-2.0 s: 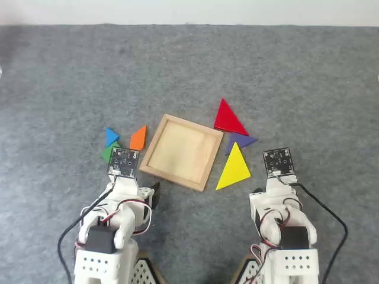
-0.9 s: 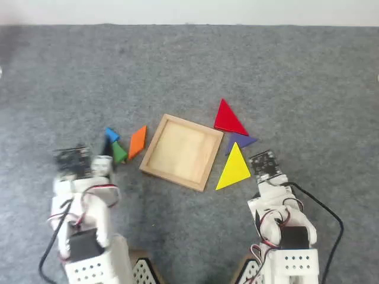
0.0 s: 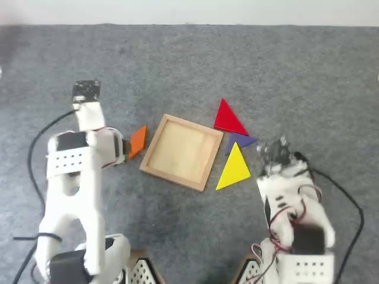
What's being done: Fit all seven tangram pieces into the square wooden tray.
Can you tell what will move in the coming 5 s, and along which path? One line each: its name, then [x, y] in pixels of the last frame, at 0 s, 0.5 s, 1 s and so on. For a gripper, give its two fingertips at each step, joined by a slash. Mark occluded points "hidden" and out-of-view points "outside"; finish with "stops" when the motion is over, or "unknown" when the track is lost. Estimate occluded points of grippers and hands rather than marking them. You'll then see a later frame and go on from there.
yellow triangle: [234, 169] [234, 169] [234, 169] [234, 169] [230, 168] [227, 165] [230, 166] [230, 167] [230, 167] [233, 166] [235, 166]
purple triangle: [239, 142] [239, 142] [239, 142] [239, 142] [239, 142] hidden [246, 141] stops
left gripper: [95, 151]/[129, 146] [92, 157]/[122, 150] stops
right gripper: [280, 169]/[262, 177] [250, 157]/[229, 162] [248, 166]/[225, 162] [250, 169]/[227, 166] [244, 168]/[222, 168] [242, 164]/[220, 164] [242, 163]/[221, 164] [242, 164]/[222, 165] [242, 164]/[222, 166] [244, 163]/[226, 167] [245, 163]/[227, 166]

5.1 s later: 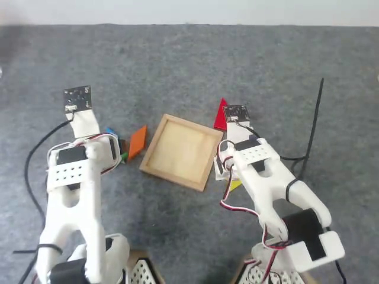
yellow triangle: [235, 166] [235, 154] [234, 154] [234, 155] [232, 155] [231, 155] [230, 156] [224, 156] [210, 151] [196, 147] [186, 145]
purple triangle: [248, 140] [248, 140] hidden hidden hidden hidden [234, 140] stops
right gripper: [245, 163]/[227, 166] [245, 159]/[229, 162] [244, 156]/[228, 161] [243, 153]/[227, 161] [241, 152]/[226, 161] [239, 152]/[224, 161] [238, 152]/[223, 161] [232, 150]/[217, 159] [219, 146]/[202, 153] [205, 142]/[188, 147] [196, 141]/[178, 144]

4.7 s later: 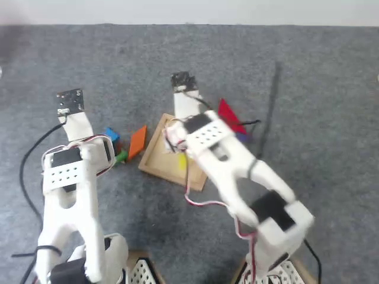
yellow triangle: [190, 146] [183, 145] [176, 145] [174, 145] [174, 147] [180, 147] [184, 147] [172, 145] stops
right gripper: [200, 141]/[182, 144] [193, 141]/[175, 144] [186, 141]/[168, 144] [190, 138]/[171, 139] [184, 142]/[166, 144] [190, 144]/[172, 147] [195, 145]/[176, 149] [181, 145]/[162, 150] [190, 138]/[172, 145] [221, 124]/[204, 134] [235, 117]/[219, 128]

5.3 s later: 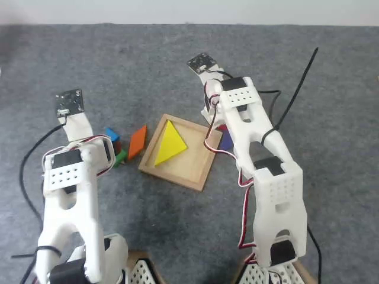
red triangle: [229, 120] [229, 120] hidden hidden [233, 118] [237, 116] [242, 113] hidden hidden hidden [246, 106]
right gripper: [235, 115]/[217, 126] [231, 117]/[216, 130] [235, 117]/[220, 129] [236, 116]/[222, 127] [237, 115]/[223, 125] [241, 112]/[228, 121] [246, 109]/[234, 118] [247, 108]/[236, 117] [246, 107]/[234, 115] [246, 106]/[234, 114] [244, 105]/[232, 112]

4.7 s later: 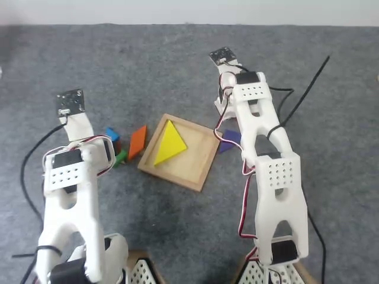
red triangle: hidden [246, 106] [246, 107] [245, 108] [245, 108] [244, 108] [243, 108] [242, 109] [255, 114] [269, 124] [272, 126]
right gripper: [246, 106]/[234, 114] [243, 104]/[231, 111] [244, 107]/[232, 112] [246, 110]/[232, 114] [248, 112]/[233, 115] [247, 114]/[232, 116] [244, 113]/[230, 114] [240, 109]/[228, 107] [258, 113]/[244, 108] [272, 121]/[259, 118] [265, 117]/[250, 114]

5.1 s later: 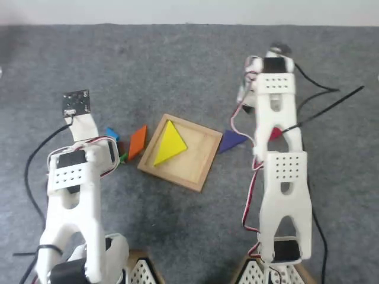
red triangle: [272, 127] [272, 127] [272, 127] [272, 127] [272, 127] [272, 127] [274, 127] [273, 127] [272, 127] [269, 127] [265, 128]
right gripper: [263, 116]/[247, 112] [259, 112]/[239, 112] [274, 137]/[252, 131] [278, 133]/[258, 123] [281, 130]/[265, 116] [284, 128]/[269, 114] [285, 127]/[271, 115] [282, 127]/[268, 115] [280, 127]/[265, 115] [274, 127]/[260, 117] [269, 127]/[254, 120]

